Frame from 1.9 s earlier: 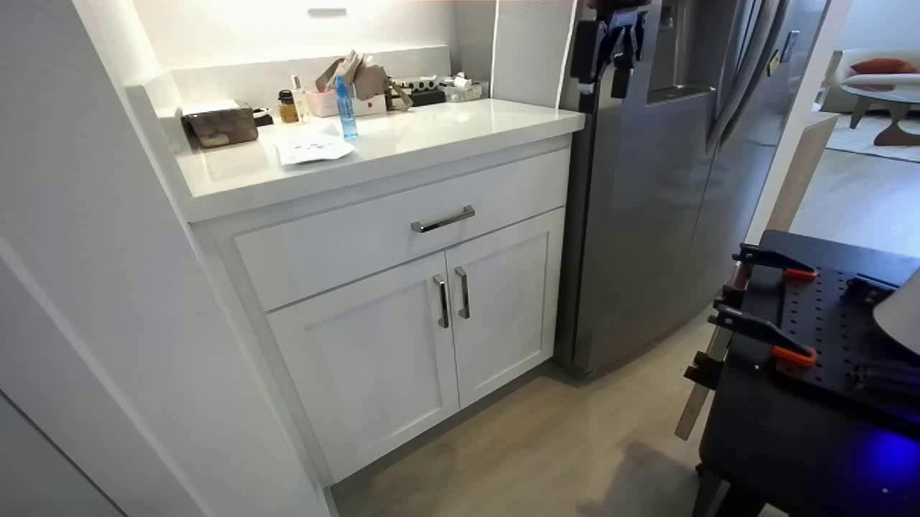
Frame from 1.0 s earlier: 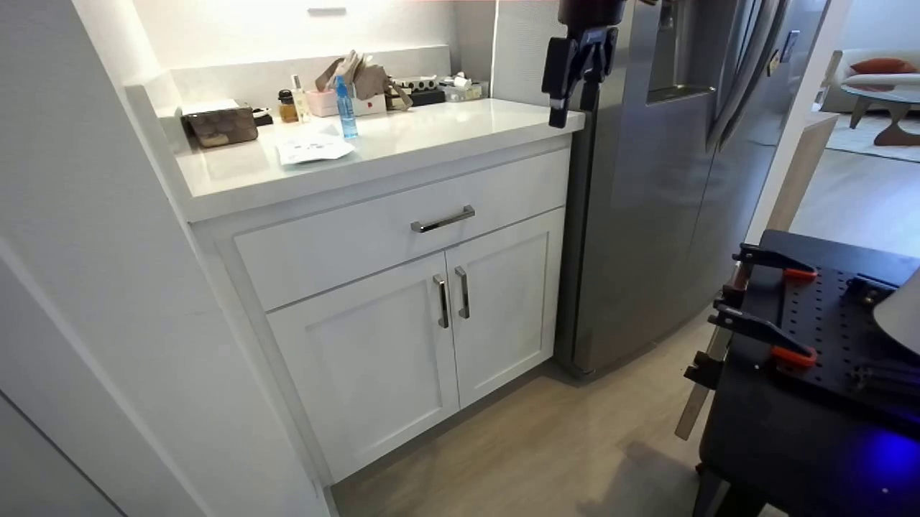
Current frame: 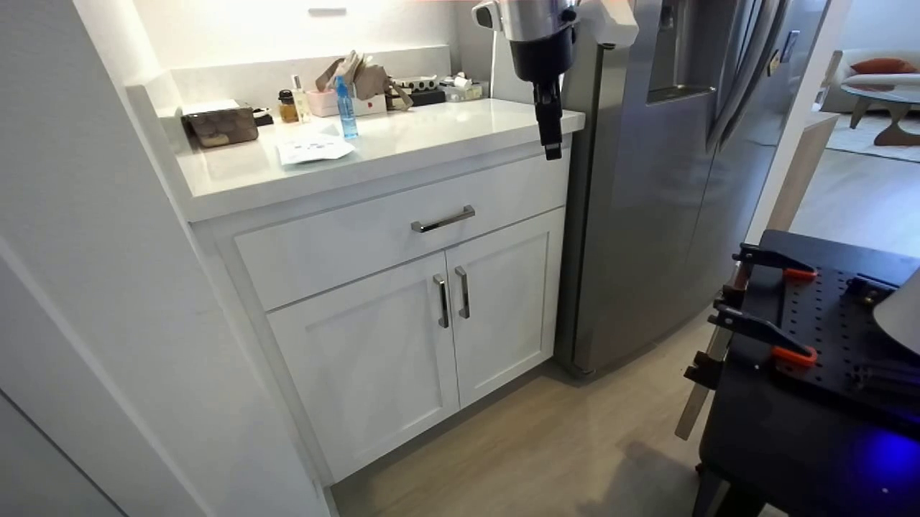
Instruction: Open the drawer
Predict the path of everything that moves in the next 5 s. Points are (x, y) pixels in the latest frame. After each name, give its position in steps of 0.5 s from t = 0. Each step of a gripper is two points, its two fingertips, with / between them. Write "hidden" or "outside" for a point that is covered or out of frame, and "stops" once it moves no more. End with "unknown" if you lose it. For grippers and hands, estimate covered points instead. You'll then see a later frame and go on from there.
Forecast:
gripper: (549, 123)/(552, 157) (536, 120)/(548, 154) (533, 128)/(555, 158) (526, 123)/(542, 164) (521, 129)/(527, 179) (502, 150)/(512, 201) (475, 215)/(485, 261) (458, 206)/(463, 252) (457, 202)/(459, 246) (439, 209)/(440, 250) (432, 208)/(433, 247)

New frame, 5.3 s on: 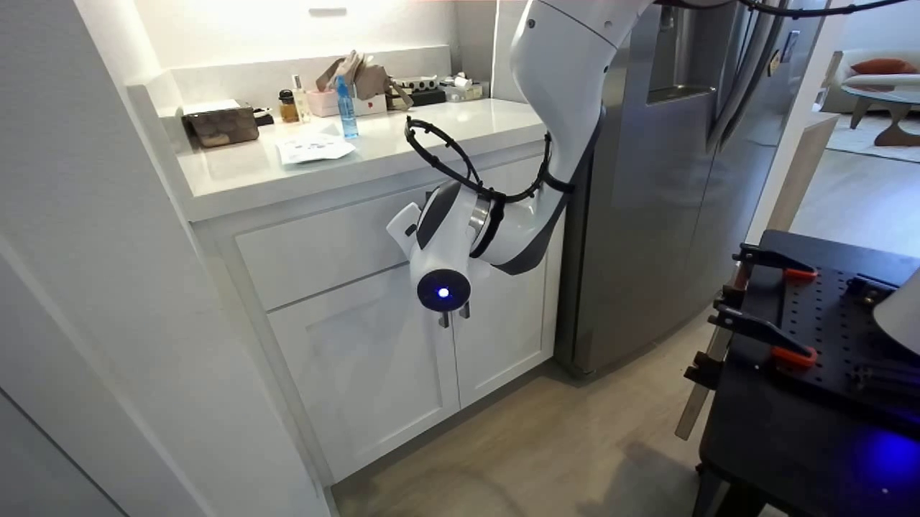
gripper: (430, 209)/(430, 239) (430, 221)/(430, 231) (430, 222)/(430, 226) (430, 222)/(430, 226) (430, 222)/(430, 226) (430, 222)/(430, 226) (431, 222)/(431, 226) (431, 222)/(431, 227) (430, 223)/(431, 227) stops

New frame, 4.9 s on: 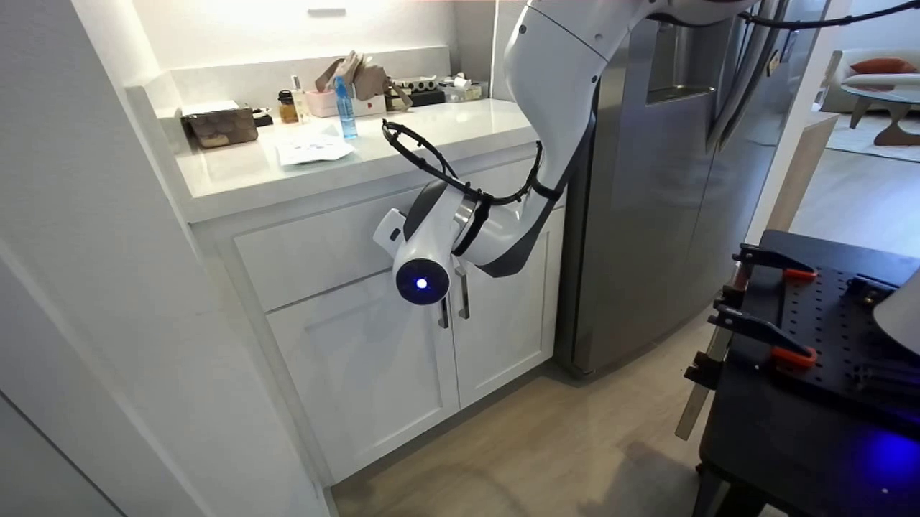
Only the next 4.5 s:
white drawer with metal handle: (413, 225) (413, 225) (413, 225) (415, 228) (417, 231) (422, 236) (430, 245) (438, 255) (446, 267) (454, 279)
gripper: (426, 229)/(427, 233) (427, 229)/(428, 233) (428, 229)/(428, 233) (438, 228)/(439, 232) (446, 233)/(448, 237) (453, 238)/(456, 242) (468, 248)/(471, 252) (486, 260)/(489, 264) (507, 274)/(511, 279) (532, 291)/(536, 295)

